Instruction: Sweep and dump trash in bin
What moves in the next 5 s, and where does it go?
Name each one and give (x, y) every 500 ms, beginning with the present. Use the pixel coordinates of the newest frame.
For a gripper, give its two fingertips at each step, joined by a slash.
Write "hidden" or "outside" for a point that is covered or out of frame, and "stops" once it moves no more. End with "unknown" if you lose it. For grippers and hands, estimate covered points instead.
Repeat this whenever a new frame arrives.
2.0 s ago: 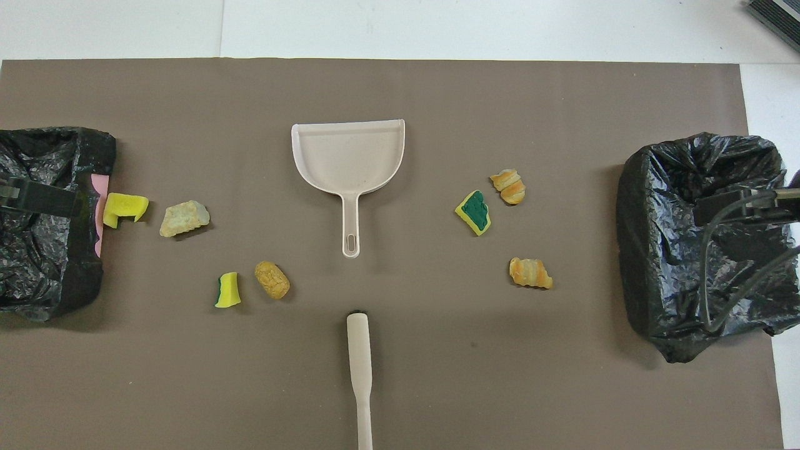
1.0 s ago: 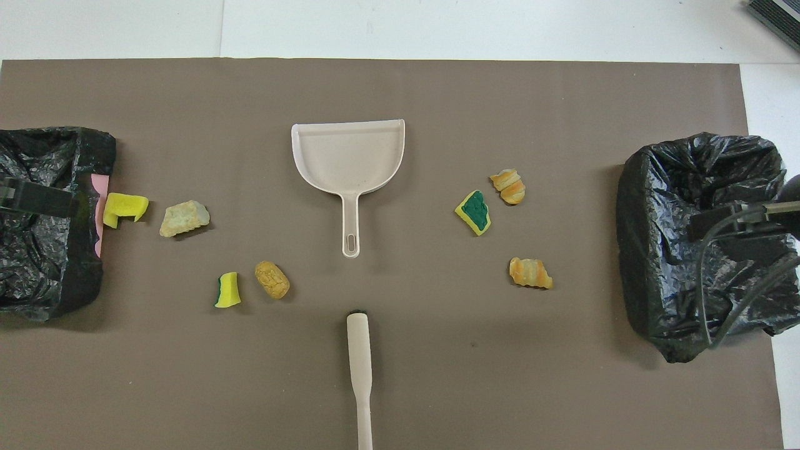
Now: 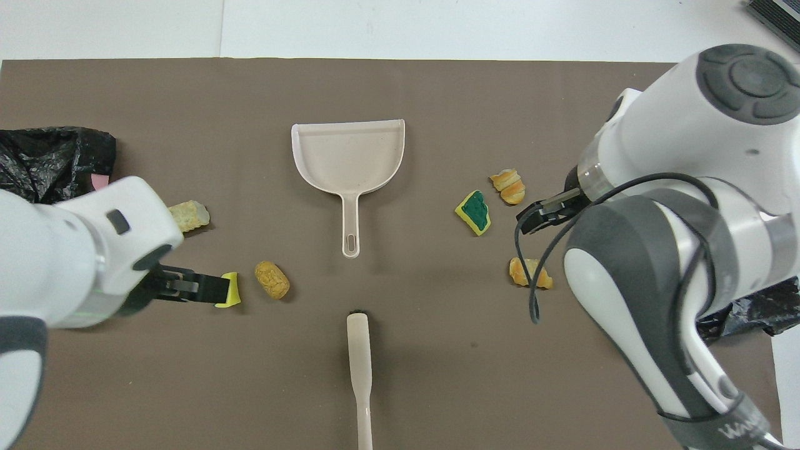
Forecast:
beige dustpan: (349, 170) (349, 170) (349, 170) (349, 170) (349, 170) (349, 170) (355, 163) (370, 149) (395, 150) (415, 179) (417, 214)
beige hand brush: (361, 379) (361, 379) (361, 379) (361, 379) (366, 379) (327, 362) (254, 318) (165, 262) (113, 237) (128, 237) (208, 243)
larger yellow sponge piece: hidden (125, 207) (125, 207) (125, 207) (125, 207) (125, 207) (125, 207) (125, 207) (125, 207) (146, 207) (221, 207)
pale bread chunk: (185, 219) (185, 219) (185, 219) (185, 219) (185, 219) (185, 219) (185, 219) (185, 219) (185, 219) (199, 217) (252, 212)
robot's left gripper: (213, 285)/(143, 277) (327, 356)/(266, 351) (374, 405)/(323, 397) (392, 424)/(344, 416) (372, 422)/(358, 421) (346, 415)/(332, 415) (266, 357)/(251, 360) (179, 291)/(163, 293) (112, 263)/(95, 263) (118, 268)/(102, 268) (213, 272)/(199, 272)
robot's right gripper: (585, 205)/(531, 225) (508, 201)/(459, 218) (460, 199)/(412, 211) (401, 208)/(353, 213) (380, 216)/(334, 220) (369, 220)/(338, 224) (362, 223)/(346, 225) (381, 207)/(366, 210) (434, 195)/(419, 203) (487, 206)/(477, 221) (491, 216)/(488, 233)

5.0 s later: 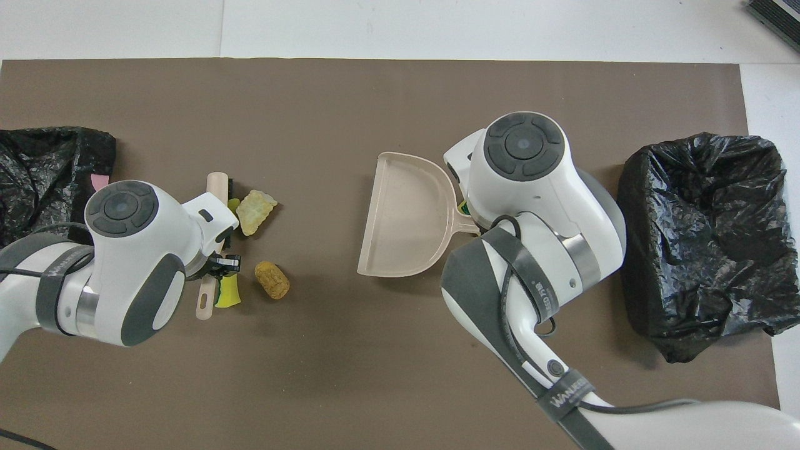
beige dustpan: (418, 216) (422, 236) (424, 237) (425, 252) (413, 257) (366, 260) (365, 265) (378, 270) stops
beige hand brush: (212, 244) (212, 259) (190, 303) (189, 332) (231, 329) (266, 316) (289, 314) (321, 310) (340, 296) (284, 268) (193, 228)
small yellow-green sponge piece: (228, 290) (228, 290) (228, 290) (228, 289) (237, 283) (265, 273) hidden hidden (366, 263) stops
brown oval nugget: (271, 280) (271, 280) (271, 280) (271, 280) (273, 279) (285, 274) (302, 270) (340, 278) (371, 295) stops
robot's left gripper: (216, 272)/(202, 272) (218, 290)/(203, 291) (204, 333)/(189, 336) (203, 360)/(188, 366) (252, 352)/(238, 359) (283, 339)/(270, 344) (306, 339)/(293, 343) (343, 339)/(330, 342) (361, 322)/(347, 324) (286, 298)/(272, 299) (166, 254)/(152, 252)
robot's right gripper: (490, 217)/(487, 234) (491, 231)/(490, 247) (493, 231)/(492, 248) (490, 238)/(491, 255) (487, 242)/(488, 259) (432, 251)/(432, 267) (431, 255)/(431, 271) (443, 254)/(444, 270) stops

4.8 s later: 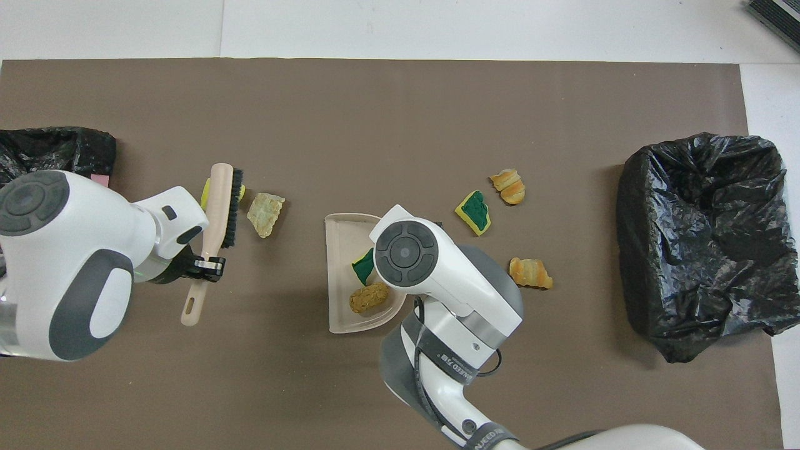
beige dustpan: (378, 271) (378, 271) (378, 269) (378, 267) (378, 266) (377, 266) (375, 263) (389, 242) (427, 225) (466, 209) (592, 197)
beige hand brush: (212, 239) (162, 211) (183, 209) (237, 234) (286, 265) (300, 272) (272, 252) (254, 237) (272, 249) (292, 263) (341, 336)
larger yellow sponge piece: (222, 194) (222, 194) (237, 199) (274, 222) (324, 250) (355, 264) (362, 264) (379, 244) (419, 226) (459, 211) (592, 201)
pale bread chunk: (265, 214) (265, 214) (271, 216) (297, 232) (334, 248) (349, 256) (346, 255) (361, 234) (396, 219) (432, 206) (556, 198)
small yellow-green sponge piece: (365, 266) (365, 265) (364, 263) (364, 262) (367, 263) (371, 264) (374, 260) (391, 237) (429, 220) (467, 204) (593, 191)
brown oval nugget: (369, 296) (368, 296) (366, 294) (365, 292) (365, 293) (365, 293) (364, 290) (378, 270) (418, 255) (458, 242) (588, 233)
robot's left gripper: (209, 272)/(194, 271) (128, 237)/(114, 233) (170, 238)/(157, 233) (220, 261)/(209, 254) (280, 294)/(269, 288) (300, 302)/(288, 298) (255, 270)/(241, 269) (257, 270)/(243, 269) (274, 275)/(260, 274) (315, 310)/(300, 310) (358, 380)/(344, 381)
robot's right gripper: (441, 255)/(441, 271) (440, 256)/(441, 272) (442, 258)/(441, 275) (442, 259)/(441, 275) (442, 260)/(440, 276) (442, 260)/(441, 276) (440, 256)/(438, 271) (455, 240)/(453, 256) (497, 212)/(495, 228) (569, 190)/(570, 207) (676, 176)/(678, 194)

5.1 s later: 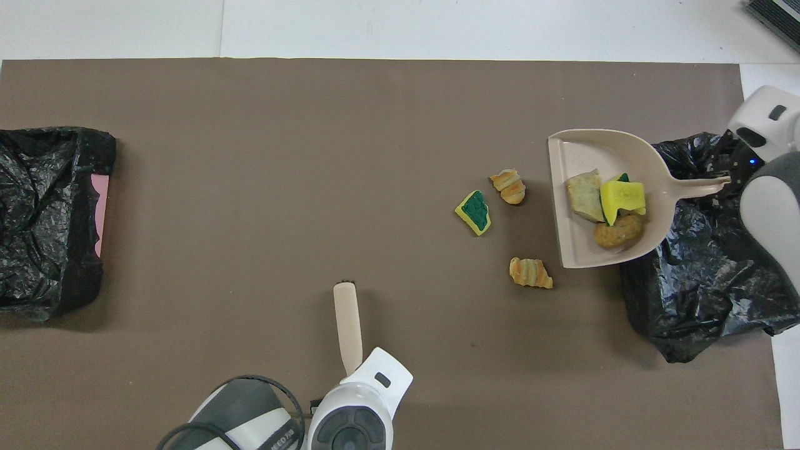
beige dustpan: (621, 195) (726, 208) (774, 219) (791, 245) (795, 237) (783, 220) (666, 205) (589, 195) (503, 189) (403, 188) (378, 193)
beige hand brush: (352, 354) (359, 374) stops
larger yellow sponge piece: (622, 199) (725, 213) (777, 222) (713, 251) (691, 262) (689, 264) (689, 264) hidden hidden (689, 264) (689, 264)
pale bread chunk: (585, 196) (685, 207) (735, 216) (714, 247) (713, 251) (714, 251) hidden hidden hidden (714, 251) (714, 251)
small yellow-green sponge piece: (622, 189) (725, 202) (785, 207) (743, 251) (738, 255) hidden hidden hidden hidden (738, 255) (738, 255)
brown oval nugget: (619, 231) (718, 245) (773, 255) (713, 285) (709, 290) (710, 290) hidden hidden hidden (710, 290) (710, 290)
robot's left gripper: (363, 391)/(349, 393) (373, 417)/(359, 419) (373, 423)/(359, 425) (372, 424)/(357, 425) (382, 382)/(333, 383) (326, 307)/(271, 302) (240, 242)/(176, 231) (134, 220)/(58, 210) (102, 224)/(23, 214) (89, 222)/(9, 214) (79, 223)/outside
robot's right gripper: (700, 177)/(703, 195) outside outside outside outside outside (754, 209)/(750, 229) (629, 219)/(620, 233) (525, 240)/(511, 248) (421, 254)/(404, 256) (387, 250)/(371, 250)

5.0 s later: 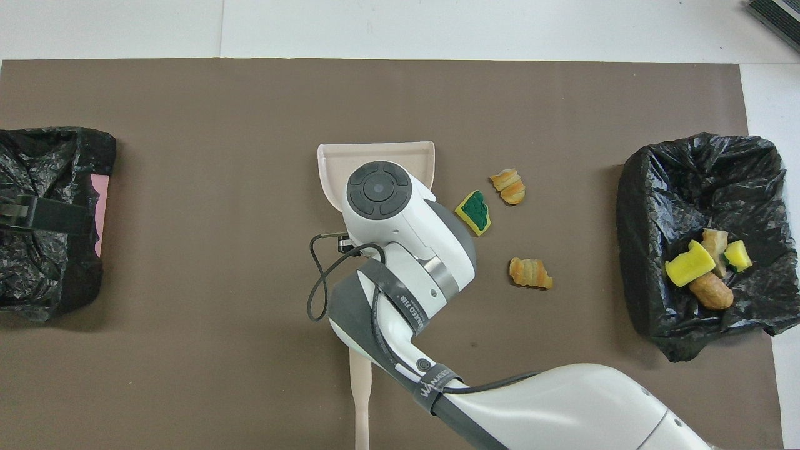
beige hand brush: (360, 380) (360, 380) (360, 380) (360, 380) (360, 380) (360, 380) (360, 380) (367, 381) (418, 362) (502, 314) (565, 299)
robot's left gripper: (79, 223)/outside (78, 223)/outside (78, 223)/outside (78, 223)/outside (78, 223)/outside (78, 223)/outside (79, 225)/outside (124, 223)/(46, 210) (273, 203)/(209, 193) (367, 213)/(314, 209) (397, 236)/(351, 234)
robot's right gripper: (387, 250)/(371, 251) (397, 252)/(352, 253) (394, 307)/(343, 314) (380, 371)/(329, 378) (386, 410)/(341, 418) (377, 418)/(342, 423) (375, 421)/(345, 424) (369, 434)/(356, 434) (419, 416)/(405, 415) (508, 357)/(494, 355) (568, 338)/(555, 335)

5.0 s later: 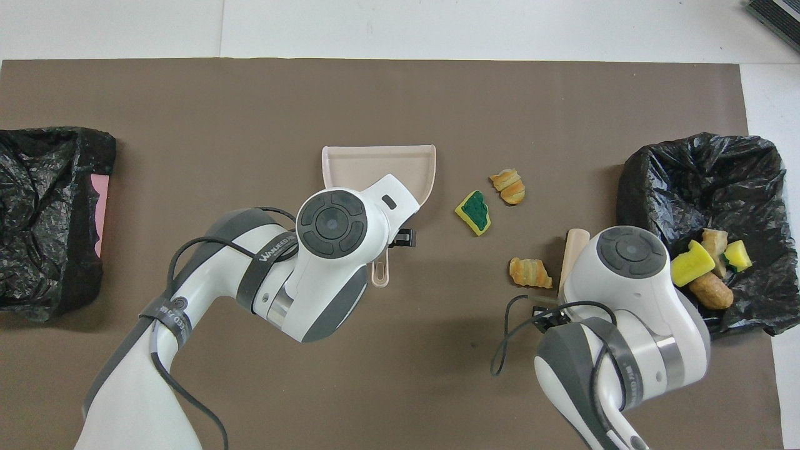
beige dustpan: (380, 195) (380, 195) (380, 195) (380, 195) (377, 185) (364, 173) (346, 173) (342, 185) (351, 233) (351, 240) (348, 239)
beige hand brush: (569, 299) (543, 295) (521, 282) (502, 273) (543, 233) (556, 216) (554, 213) (554, 216) (506, 248) (477, 258) (421, 271)
green-topped sponge piece: (472, 212) (472, 212) (471, 207) (470, 204) (470, 204) (470, 204) (470, 204) (470, 204) (445, 210) (420, 216) (358, 226)
small croissant piece: (508, 186) (508, 186) (508, 186) (508, 186) (508, 186) (508, 186) (508, 186) (508, 186) (471, 204) (445, 211) (385, 224)
striped croissant piece: (530, 273) (516, 266) (493, 254) (474, 246) (468, 246) (466, 246) (466, 246) (466, 246) (464, 247) (445, 252) (381, 267)
robot's left gripper: (397, 237)/(351, 235) (391, 244)/(350, 242) (390, 243)/(354, 241) (388, 246)/(359, 244) (376, 242)/(360, 240) (340, 223)/(325, 216) (303, 222)/(291, 211) (287, 238)/(280, 224) (292, 265)/(286, 250) stops
robot's right gripper: (569, 339)/(555, 336) (547, 334)/(534, 333) (530, 314)/(517, 314) (510, 304)/(496, 306) (573, 259)/(559, 264) (579, 246)/(567, 252) (576, 241)/(564, 246) (555, 255)/(543, 260) (515, 281)/(502, 284) (461, 305)/(449, 307) (410, 315)/(397, 317)

